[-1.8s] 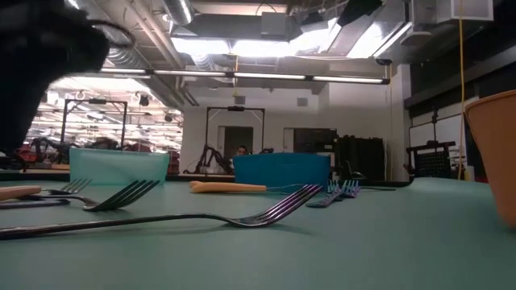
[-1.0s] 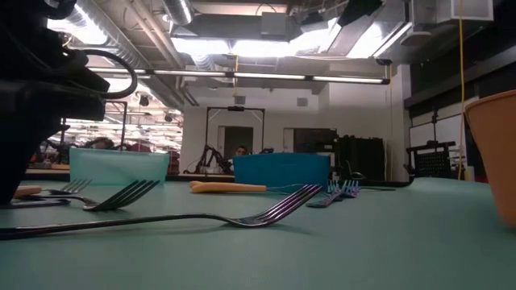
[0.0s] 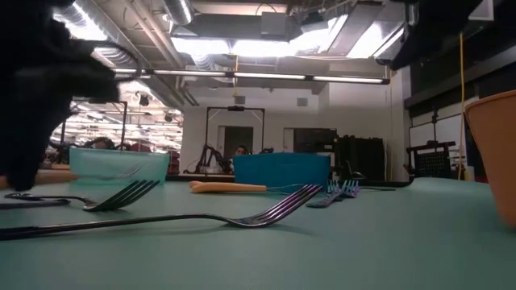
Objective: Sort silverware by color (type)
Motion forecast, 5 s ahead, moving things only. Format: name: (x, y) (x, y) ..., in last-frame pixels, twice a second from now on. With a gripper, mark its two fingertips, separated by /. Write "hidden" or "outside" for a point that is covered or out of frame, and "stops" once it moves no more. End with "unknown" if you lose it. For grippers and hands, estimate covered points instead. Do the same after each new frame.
orange-handled fork: (71, 176) (152, 110) (237, 56) (257, 44) (258, 44) (258, 44) (258, 44) (261, 48) (270, 56) (334, 63) (397, 70)
robot's left gripper: (7, 182)/(17, 184) (147, 117)/(156, 113) (232, 66)/(240, 59) (256, 56)/(263, 50) (256, 56)/(263, 50) (256, 56)/(264, 49) (257, 55)/(264, 49) (255, 57)/(266, 47) (257, 59)/(270, 47) stops
robot's right gripper: (396, 62)/(393, 68) (370, 69)/(367, 78) (322, 37)/(321, 49) (290, 28)/(291, 40) (259, 36)/(263, 46) (243, 33)/(247, 45) (244, 36)/(245, 40) (245, 38)/(245, 40) (257, 52)/(258, 54) (307, 59)/(308, 60) (392, 81)/(392, 82)

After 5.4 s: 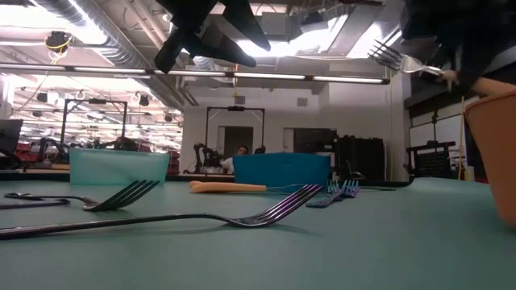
robot's right gripper: (462, 89)/(461, 90) outside outside outside outside outside outside outside outside outside (489, 41)/(469, 46)

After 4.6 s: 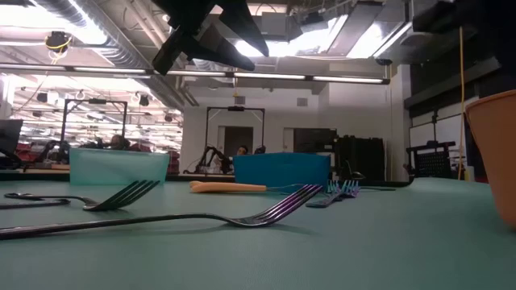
dark metal fork: (364, 188) (364, 188) (364, 188) (364, 188) (364, 188) (364, 188) (364, 188) (364, 188) (365, 188) (376, 188) (377, 188)
robot's right gripper: outside (482, 38)/(463, 43) (428, 52)/(417, 55) (394, 89)/(387, 90) (364, 139)/(359, 138) (361, 158)/(357, 157) (364, 187)/(360, 185) (366, 196)/(361, 194) (366, 196)/(363, 195) (369, 197)/(369, 197) (370, 196)/(370, 196)

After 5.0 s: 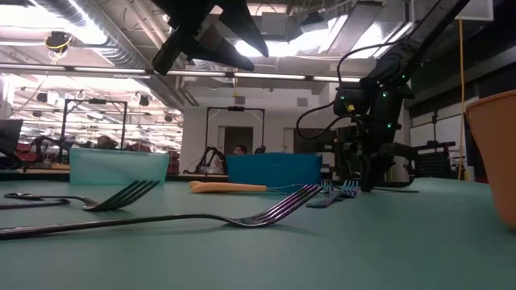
dark metal fork: (377, 188) (375, 172) (368, 139) (341, 101) (325, 83) (311, 63) (295, 47) (289, 36) (284, 33) (280, 32) (277, 32)
robot's left gripper: (255, 66)/(268, 54) (255, 66)/(268, 54) (255, 66)/(268, 54) (256, 71)/(269, 59) (258, 78)/(270, 68) (262, 74)/(274, 65) (282, 43)/(293, 33) (280, 37)/(291, 29) (275, 35)/(286, 27) (278, 40)/(289, 32) (282, 42)/(291, 36)
robot's right gripper: (370, 196)/(370, 196) (374, 175)/(374, 175) (367, 143)/(367, 143) (330, 95)/(330, 95) (318, 80)/(318, 80) (299, 39)/(299, 39) (284, 19)/(284, 19) (282, 9)/(282, 9) (276, 4)/(276, 4) stops

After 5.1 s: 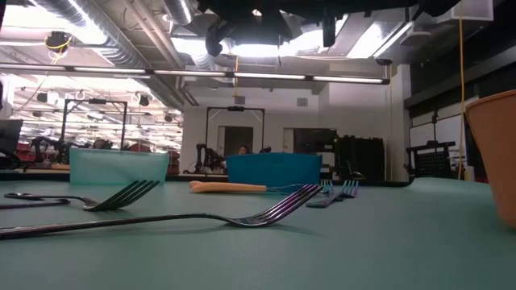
dark metal fork: (277, 32) (273, 32) (273, 32) (272, 31) (272, 31) (276, 32) (257, 47) (202, 75) (146, 103) (106, 137) (93, 160)
robot's left gripper: (283, 42)/(290, 37) (287, 39)/(287, 39) (287, 39)/(287, 39) (287, 36)/(287, 36) (288, 35)/(288, 35) (288, 36)/(288, 36) (279, 58)/(279, 58) (197, 96)/(197, 96) (132, 120)/(132, 120) (93, 136)/(93, 136) (74, 150)/(74, 150)
robot's right gripper: (275, 1)/(275, 1) (275, 2)/(275, 2) (275, 3)/(275, 3) (275, 5)/(275, 5) outside/(275, 7) (297, 15)/(298, 24) (321, 53)/(321, 60) (322, 72)/(322, 78) (319, 93)/(320, 97) stops

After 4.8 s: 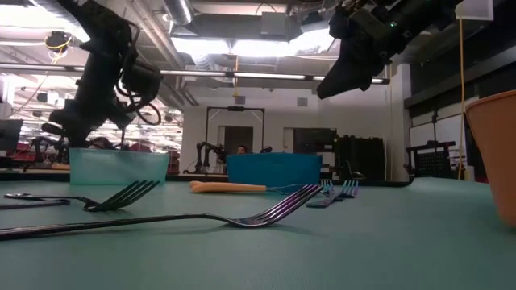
robot's left gripper: (72, 150)/(72, 150) (86, 150)/(86, 150) (90, 151)/(90, 151) (92, 150)/(88, 152) (104, 139)/(101, 141) (142, 120)/(142, 122) (154, 112)/(155, 110) (144, 91)/(145, 87) (116, 78)/(116, 70) (121, 88)/(119, 78) (100, 135)/(82, 132)

